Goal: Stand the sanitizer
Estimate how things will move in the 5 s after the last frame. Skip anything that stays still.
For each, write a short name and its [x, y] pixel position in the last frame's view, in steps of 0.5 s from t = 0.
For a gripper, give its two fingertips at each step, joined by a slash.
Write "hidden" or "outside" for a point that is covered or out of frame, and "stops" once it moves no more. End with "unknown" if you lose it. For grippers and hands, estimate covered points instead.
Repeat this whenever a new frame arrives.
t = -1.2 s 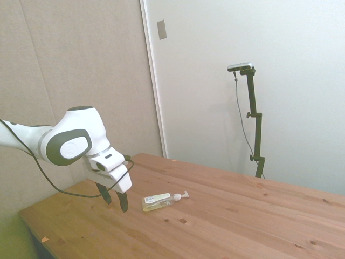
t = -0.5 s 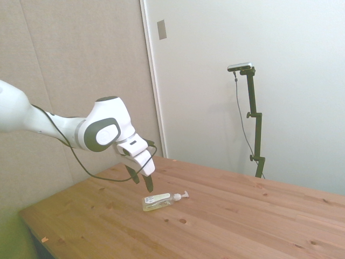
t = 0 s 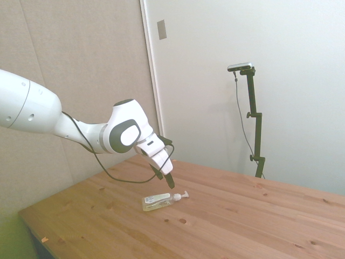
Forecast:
clear sanitizer pump bottle: [162, 201] [162, 201] [162, 201] [162, 201] [162, 201] [163, 203] [171, 195] [183, 179] stops
gripper: [172, 185]/[163, 177] [187, 192]/[178, 183] [188, 198]/[179, 189] [188, 200]/[179, 191] [188, 202]/[180, 192] [186, 199]/[184, 196] [187, 185]/[187, 185] [191, 161]/[191, 161] [183, 154]/[183, 154] [182, 157]/[182, 157] [181, 158]/[180, 157]

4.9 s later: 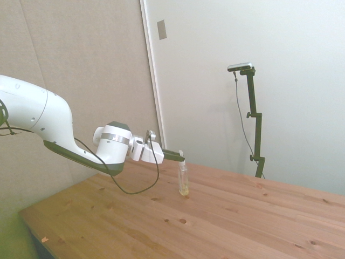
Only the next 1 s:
gripper: [182, 158]/[181, 157] [179, 167]/[176, 162] [171, 174]/[165, 167]

